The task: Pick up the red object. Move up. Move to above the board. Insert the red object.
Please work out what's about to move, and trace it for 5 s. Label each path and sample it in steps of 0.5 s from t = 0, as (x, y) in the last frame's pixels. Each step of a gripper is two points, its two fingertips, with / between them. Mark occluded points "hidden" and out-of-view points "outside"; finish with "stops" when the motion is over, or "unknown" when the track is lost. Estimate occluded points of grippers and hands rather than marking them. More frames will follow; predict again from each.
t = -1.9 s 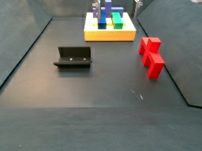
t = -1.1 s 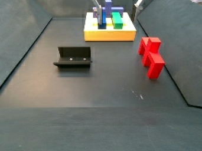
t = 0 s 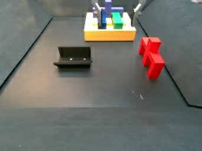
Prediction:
gripper: (101, 23)/(130, 24) (105, 23)/(133, 28) (114, 26)/(137, 33) (125, 28)/(144, 38) (132, 27)/(145, 39) (140, 29)/(148, 41) (148, 34)/(154, 46) (151, 36)/(156, 49) (151, 38)/(157, 51) (153, 41)/(155, 47) (152, 41)/(155, 46)

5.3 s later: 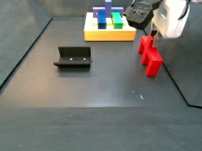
red three-legged block: (150, 54) (150, 50) (162, 23) (164, 2) (153, 0) hidden hidden hidden hidden hidden (109, 3)
gripper: (152, 40)/(154, 46) (152, 38)/(154, 43) (158, 16)/(161, 21) outside outside outside outside outside outside outside outside

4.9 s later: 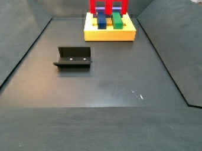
red three-legged block: (109, 2) (109, 7) stops

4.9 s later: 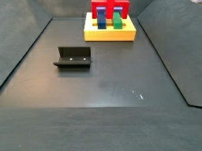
red three-legged block: (110, 6) (110, 9) (110, 12) stops
gripper: outside outside (105, 5)/(114, 5) (106, 6)/(114, 6) (106, 5)/(114, 5) (106, 6)/(114, 6) (105, 5)/(114, 5) (106, 5)/(114, 5) (105, 5)/(114, 5) stops

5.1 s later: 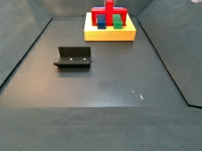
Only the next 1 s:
red three-legged block: (109, 14) (109, 16) (110, 18)
gripper: (104, 5)/(113, 6) (105, 6)/(113, 6) (106, 11)/(114, 11)

